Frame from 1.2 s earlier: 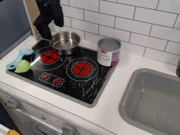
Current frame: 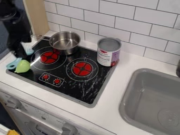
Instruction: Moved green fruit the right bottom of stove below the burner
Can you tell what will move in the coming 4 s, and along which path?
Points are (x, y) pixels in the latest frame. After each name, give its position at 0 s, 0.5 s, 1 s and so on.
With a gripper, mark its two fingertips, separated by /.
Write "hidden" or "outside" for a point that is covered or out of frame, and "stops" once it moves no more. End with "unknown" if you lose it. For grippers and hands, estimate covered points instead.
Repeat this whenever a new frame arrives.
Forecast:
green toy pear: (23, 67) (23, 66) (23, 66) (25, 65) (30, 59) (45, 52) (67, 70) (78, 87) (80, 91)
black robot gripper: (20, 57)/(29, 41) (20, 64)/(29, 49) (20, 71)/(28, 57) (21, 72)/(29, 60) (26, 67)/(34, 54) (39, 60)/(49, 47) (60, 77)/(72, 65) (71, 95)/(83, 82) (73, 98)/(85, 86)

